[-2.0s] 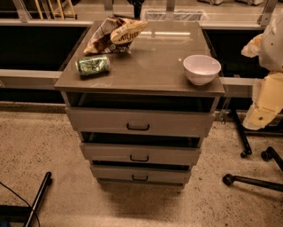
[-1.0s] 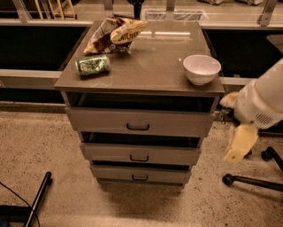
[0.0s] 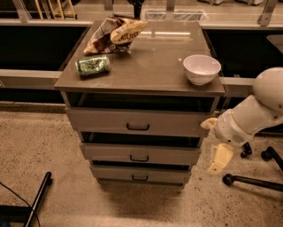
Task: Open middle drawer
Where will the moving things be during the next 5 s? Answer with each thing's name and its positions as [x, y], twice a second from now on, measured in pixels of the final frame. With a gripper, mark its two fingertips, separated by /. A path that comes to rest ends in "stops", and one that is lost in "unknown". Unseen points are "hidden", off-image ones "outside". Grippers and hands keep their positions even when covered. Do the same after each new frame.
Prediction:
robot gripper: [201, 125]/[210, 172] [194, 134]/[203, 179] [191, 138]/[199, 182] [189, 139]/[198, 184] [184, 141]/[194, 188] [181, 142]/[192, 188] [177, 148]/[192, 191] [176, 150]/[193, 190] [172, 148]/[191, 186] [173, 145]/[190, 184] [173, 141]/[189, 180]

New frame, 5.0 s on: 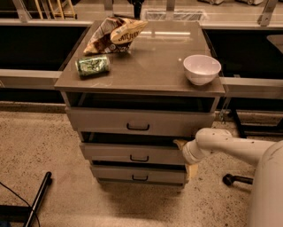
grey drawer with black handle: [140, 149] [140, 149] [140, 149] [140, 149] [140, 150] [140, 151] [139, 154] [139, 160] [138, 166] [137, 172] [137, 171]
robot gripper: [173, 141]/[189, 180] [176, 140]/[188, 178] [177, 141]/[187, 175] [178, 143]/[185, 172] [179, 146]/[187, 173] [181, 148]/[189, 176] [182, 154]/[193, 184] [182, 166]/[195, 196] [181, 177]/[197, 206] [180, 185]/[196, 210] [178, 184]/[193, 205]

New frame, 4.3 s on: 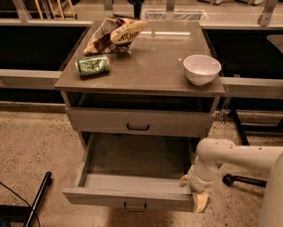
grey drawer with black handle: [137, 172] [137, 171] [137, 171] [137, 170] [137, 168] [138, 166] [138, 162] stops
robot gripper: [180, 185]/[198, 211] [179, 184]/[194, 207] [177, 183]/[190, 202] [176, 183]/[187, 198] [177, 184]/[185, 194] [177, 183]/[184, 192] [175, 180]/[187, 193] [169, 162]/[190, 196] [170, 154]/[190, 189] [175, 153]/[188, 179] [177, 158]/[185, 175]

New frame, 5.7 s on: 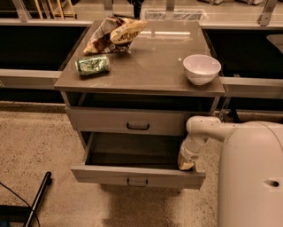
grey drawer with black handle: [139, 160] [138, 164] [138, 169] [137, 172] [137, 172] [137, 171] [137, 171] [137, 171] [137, 172] [137, 173] [137, 175]
robot gripper: [180, 165]/[182, 169] [177, 173]/[180, 177] [173, 169]/[182, 187] [173, 156]/[186, 193] [174, 157]/[187, 194] [174, 163]/[184, 193] [174, 168]/[182, 192] [174, 162]/[184, 194] [174, 156]/[185, 195] [177, 158]/[187, 197] [182, 160]/[189, 201]

